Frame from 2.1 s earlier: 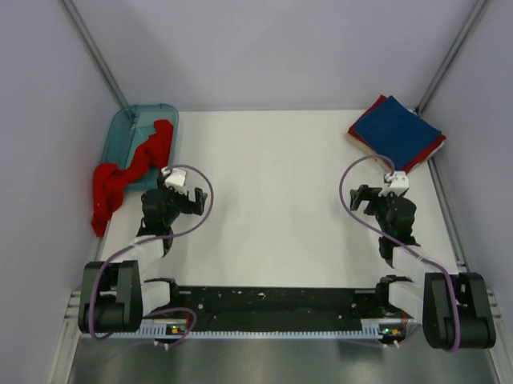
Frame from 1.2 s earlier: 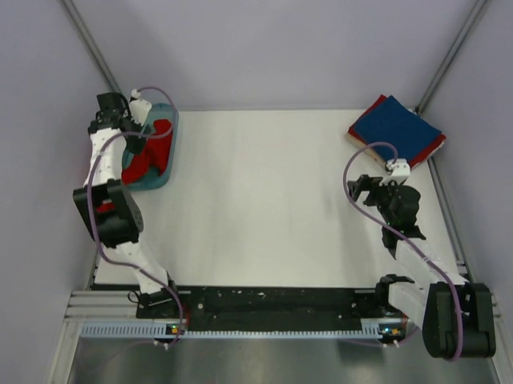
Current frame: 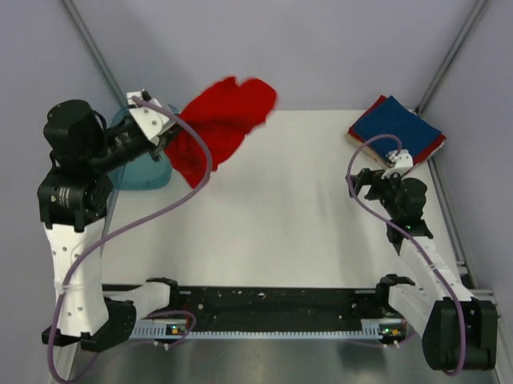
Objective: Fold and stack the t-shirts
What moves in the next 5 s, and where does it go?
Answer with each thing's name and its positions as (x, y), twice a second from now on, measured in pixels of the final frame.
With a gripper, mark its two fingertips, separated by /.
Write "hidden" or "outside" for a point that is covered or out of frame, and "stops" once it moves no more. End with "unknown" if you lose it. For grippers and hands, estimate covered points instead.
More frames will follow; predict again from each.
red t-shirt: (218, 122) (248, 218) (249, 218) (250, 219) (255, 214) (268, 196) (288, 167) (286, 213) (282, 226) stops
robot's left gripper: (189, 117)/(189, 117) (231, 159)/(238, 173) (179, 165)/(197, 177) (185, 218)/(198, 237) (243, 236)/(245, 258) (241, 244)/(241, 244) (189, 175)/(189, 175) (194, 208)/(194, 208) (196, 185)/(204, 200) (185, 231)/(193, 244) (187, 235)/(195, 248)
robot's right gripper: (348, 175)/(374, 172) (337, 168)/(359, 162) (278, 199)/(295, 187) (250, 208)/(251, 208) (274, 157)/(275, 157) (310, 141)/(310, 140) (356, 135)/(357, 135) (344, 154)/(344, 154) (315, 154)/(340, 149) (302, 283)/(298, 254) (303, 269)/(302, 268)

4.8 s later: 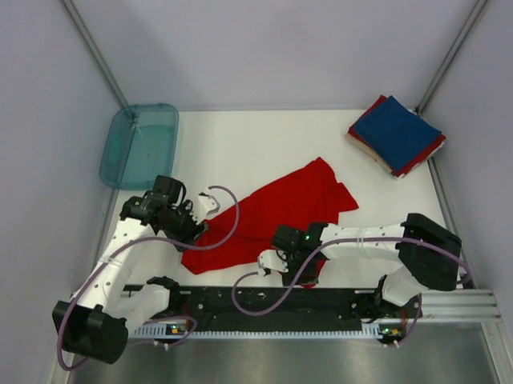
red t-shirt: (282, 226) (274, 221) (269, 219) (266, 219) (268, 215) (293, 194) (299, 206) (290, 197) (282, 184) stops
robot's left gripper: (185, 234)/(193, 246) (207, 241)/(211, 257) (213, 245)/(216, 258) (200, 253)/(204, 266) (195, 249)/(195, 249) (171, 181)/(171, 181) (170, 185)/(170, 185) (195, 155)/(206, 167) (190, 187)/(195, 199) (183, 208)/(185, 223) (182, 204)/(186, 219)
robot's right gripper: (307, 281)/(303, 263) (305, 242)/(305, 241) (313, 214)/(313, 213) (319, 195)/(319, 195) (333, 178)/(333, 178) (363, 144)/(363, 144) (388, 125)/(389, 124) (314, 98)/(329, 92) (326, 159)/(340, 156) (295, 256)/(306, 236) (303, 255)/(303, 254)

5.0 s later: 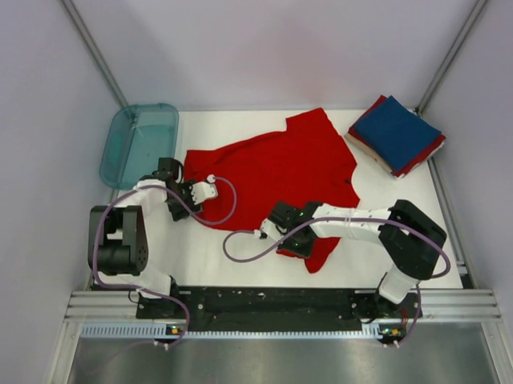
red t-shirt: (282, 183) (279, 175) (284, 175) (272, 184) (266, 143) (268, 135) (272, 199) (272, 202) (274, 200) (279, 191) (280, 190)
robot's left gripper: (182, 202)/(187, 217) (191, 213)/(191, 213) (142, 176)/(142, 176) (144, 159)/(144, 159) (149, 75)/(149, 75) (163, 138)/(163, 138) (163, 235)/(168, 240) (171, 210)/(174, 216) (180, 235)/(183, 243) (187, 220)/(189, 235) (185, 240)/(184, 255)
robot's right gripper: (304, 254)/(304, 254) (316, 213)/(317, 212) (360, 177)/(361, 176) (371, 136)/(372, 136) (376, 43)/(376, 43) (346, 158)/(346, 157) (315, 262)/(315, 252) (330, 201)/(337, 198) (339, 172)/(345, 171) (344, 161)/(358, 160) (353, 231)/(366, 238)

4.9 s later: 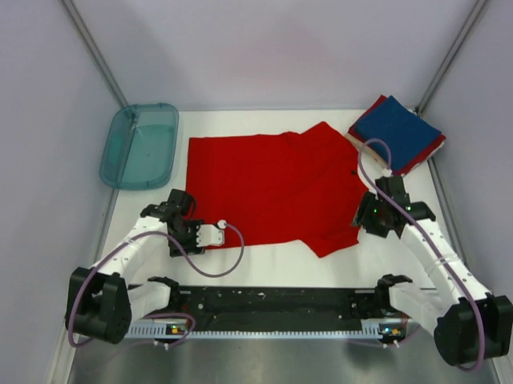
red t-shirt: (280, 190) (280, 190) (280, 190) (281, 189) (278, 176) (278, 173) stops
robot's left gripper: (185, 239)/(184, 254) (183, 246)/(183, 252) (184, 247)/(184, 247) (187, 229)/(187, 229) (185, 196)/(185, 196) (188, 185)/(188, 185) (187, 184)/(189, 187) (188, 183)/(194, 194) (191, 196)/(197, 207) stops
robot's right gripper: (353, 224)/(367, 230) (351, 243)/(362, 253) (357, 242)/(358, 242) (363, 231)/(363, 231) (364, 182)/(364, 182) (356, 163)/(356, 163) (352, 158)/(352, 158) (341, 151)/(343, 151) (327, 162)/(341, 164) (312, 184)/(322, 185) (319, 178)/(320, 178)

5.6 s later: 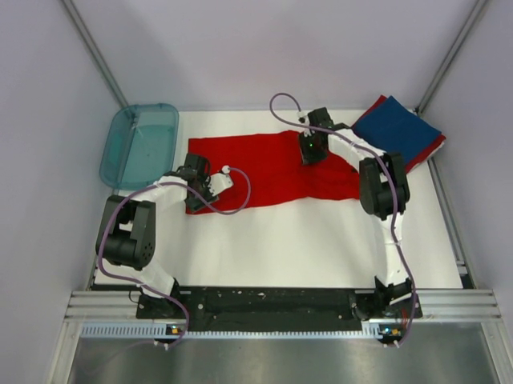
red t-shirt: (275, 169) (276, 167) (277, 167) (277, 167) (276, 170) (273, 198) (268, 226) stops
robot's left gripper: (191, 197)/(197, 207) (192, 188)/(197, 202) (193, 200)/(196, 212) (195, 208)/(195, 208) (193, 207)/(193, 207) (179, 231)/(179, 231) (166, 249)/(170, 270) (183, 156)/(186, 162) (188, 172)/(192, 184) (188, 187)/(191, 194) (189, 197)/(189, 197)
robot's right gripper: (302, 164)/(309, 162) (340, 165)/(354, 167) (355, 195)/(366, 201) (358, 185)/(373, 194) (361, 199)/(361, 199) (366, 228)/(367, 229) (367, 247)/(376, 259) (336, 152)/(351, 157) (314, 159)/(329, 161) (310, 169)/(321, 170) (316, 177)/(316, 177)

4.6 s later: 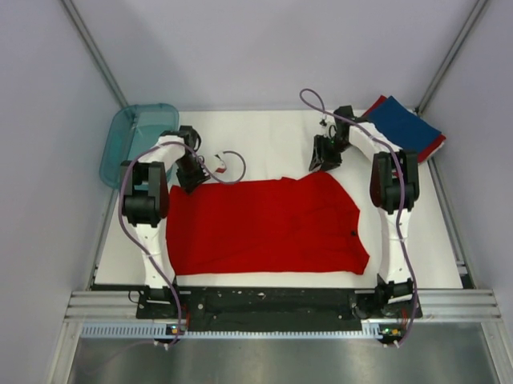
red t-shirt: (268, 226) (266, 226) (266, 242) (268, 245) (268, 245) (268, 245) (262, 243) (261, 242) (260, 242) (260, 240) (261, 237)
robot's left gripper: (189, 192)/(190, 194) (188, 196)/(188, 196) (180, 237)/(180, 237) (170, 236)/(173, 248) (160, 237)/(164, 248) (168, 246)/(171, 259) (169, 245)/(172, 257) (172, 230)/(176, 242) (169, 243)/(171, 255) (168, 245)/(168, 245) (169, 219)/(169, 219)
robot's right gripper: (310, 171)/(318, 172) (319, 177)/(319, 177) (330, 236)/(333, 237) (332, 222)/(342, 225) (330, 220)/(333, 221) (335, 211)/(336, 211) (334, 207)/(335, 208) (334, 207)/(335, 207) (335, 207)/(335, 207) (335, 206)/(336, 206) (338, 201)/(338, 201)

